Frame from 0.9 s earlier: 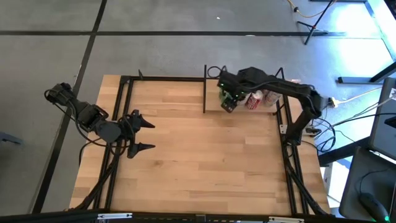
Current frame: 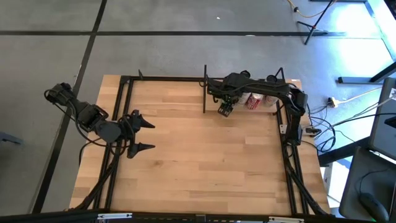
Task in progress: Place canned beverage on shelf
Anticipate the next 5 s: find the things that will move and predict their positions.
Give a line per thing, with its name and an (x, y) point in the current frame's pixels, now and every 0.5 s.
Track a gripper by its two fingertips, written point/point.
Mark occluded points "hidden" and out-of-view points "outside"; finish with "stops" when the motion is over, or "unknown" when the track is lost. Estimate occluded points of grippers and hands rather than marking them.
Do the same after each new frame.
robot's left gripper: (155, 128)/(155, 145) (155, 128)/(155, 145) (156, 128)/(156, 145) (157, 128)/(158, 141) (160, 132)/(160, 134) (164, 128)/(164, 128) (167, 131)/(167, 131) (160, 129)/(160, 129) stops
robot's right gripper: (229, 106)/(234, 98) (228, 106)/(236, 93) (228, 102)/(235, 91) (225, 105)/(231, 94) (227, 117)/(227, 116) (243, 127)/(243, 125) (251, 136)/(250, 134) (252, 132)/(252, 130) (250, 126)/(250, 124) stops

